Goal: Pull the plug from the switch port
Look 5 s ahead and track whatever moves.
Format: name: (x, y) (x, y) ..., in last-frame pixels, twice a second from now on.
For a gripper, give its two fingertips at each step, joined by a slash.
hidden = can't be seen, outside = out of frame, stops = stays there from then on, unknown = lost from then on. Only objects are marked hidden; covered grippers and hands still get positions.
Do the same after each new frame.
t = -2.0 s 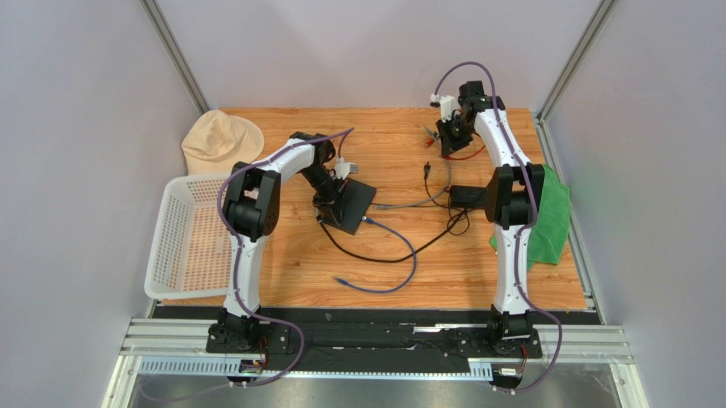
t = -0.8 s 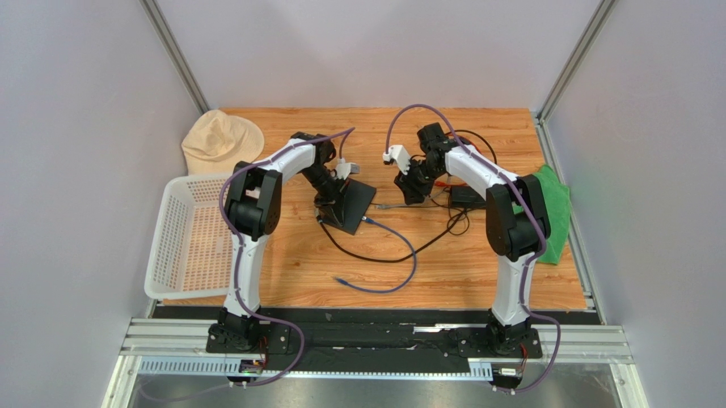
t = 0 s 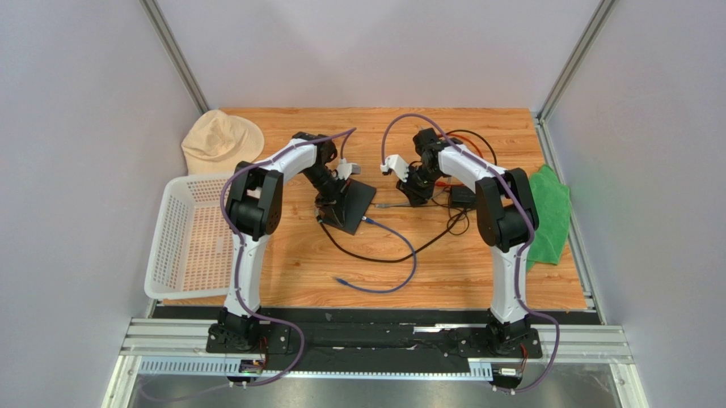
blue ethernet cable: (388, 261) (388, 261) (388, 261) (388, 261) (388, 261) (388, 261) (389, 261) (403, 257) (419, 250) (424, 247) (424, 247)
grey ethernet cable: (433, 187) (437, 165) (452, 112) (461, 133) (466, 144) stops
red ethernet cable: (461, 160) (464, 155) (470, 126) stops
robot's left gripper: (343, 226)/(343, 226) (343, 226)/(343, 226) (343, 226)/(343, 226) (343, 226)/(343, 226) (343, 226)/(343, 226) (319, 209)/(323, 210) (316, 219)/(316, 219) (331, 228)/(331, 228) (336, 231)/(336, 231) (345, 212)/(347, 212) (345, 224)/(345, 224)
robot's right gripper: (412, 205)/(413, 202) (416, 179)/(416, 178) (441, 95)/(442, 95) (461, 148)/(461, 148) (448, 153)/(459, 144) (402, 180)/(406, 178) (383, 212)/(384, 212) (380, 210)/(380, 210) (379, 200)/(380, 200) (384, 191)/(396, 188) (381, 202)/(389, 202)

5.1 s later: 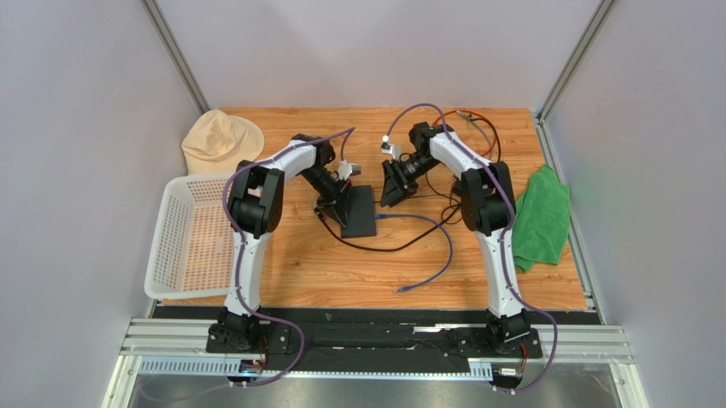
robot's right gripper: (382, 205)/(389, 205) (379, 213)/(386, 214) (374, 214)/(380, 215) (377, 216)/(380, 217) (376, 216)/(380, 217) (375, 217)/(380, 218) (376, 218)/(380, 218) (377, 218)/(379, 218) (378, 218)/(380, 217) (380, 216)/(381, 216) (395, 207)/(395, 207)

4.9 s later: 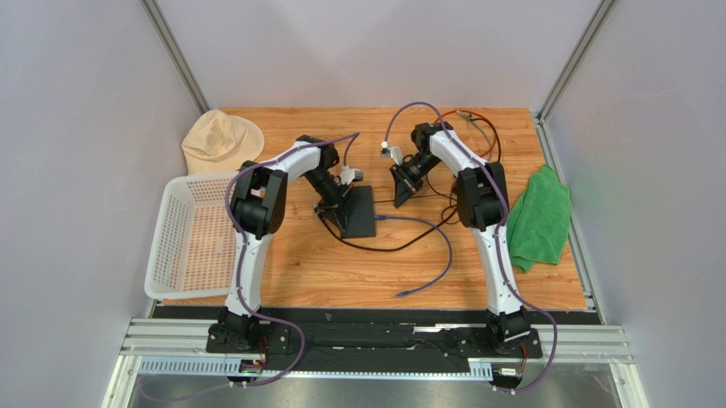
robot's right gripper: (395, 207)/(395, 207) (383, 211)/(387, 207) (374, 217)/(377, 215) stops

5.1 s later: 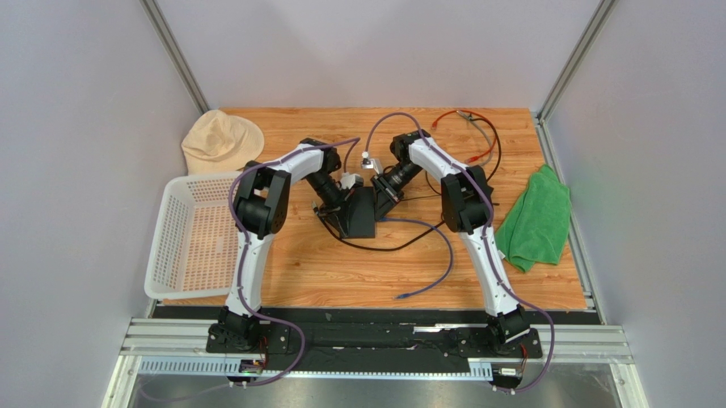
blue ethernet cable: (424, 253) (429, 268) (429, 269) (434, 266) (440, 266) (440, 266) (443, 266) (443, 227) (460, 160) (462, 147) (461, 150)
robot's left gripper: (347, 236)/(347, 236) (345, 241)/(345, 241) (345, 241)/(345, 241) (345, 241)/(345, 241) (344, 241)/(344, 241) (344, 240)/(344, 240) (344, 240)/(344, 240) (344, 240)/(344, 240) (343, 240)/(343, 240) (342, 232)/(343, 232) (319, 183)/(329, 187)
robot's right gripper: (378, 219)/(379, 219) (389, 224)/(389, 223) (390, 224)/(391, 223) (403, 215)/(403, 214) (422, 205)/(430, 199) (451, 237)/(459, 229) (456, 238)/(457, 236) (444, 170)/(444, 170) (495, 111)/(496, 110) (467, 116)/(496, 112) (428, 143)/(456, 138)

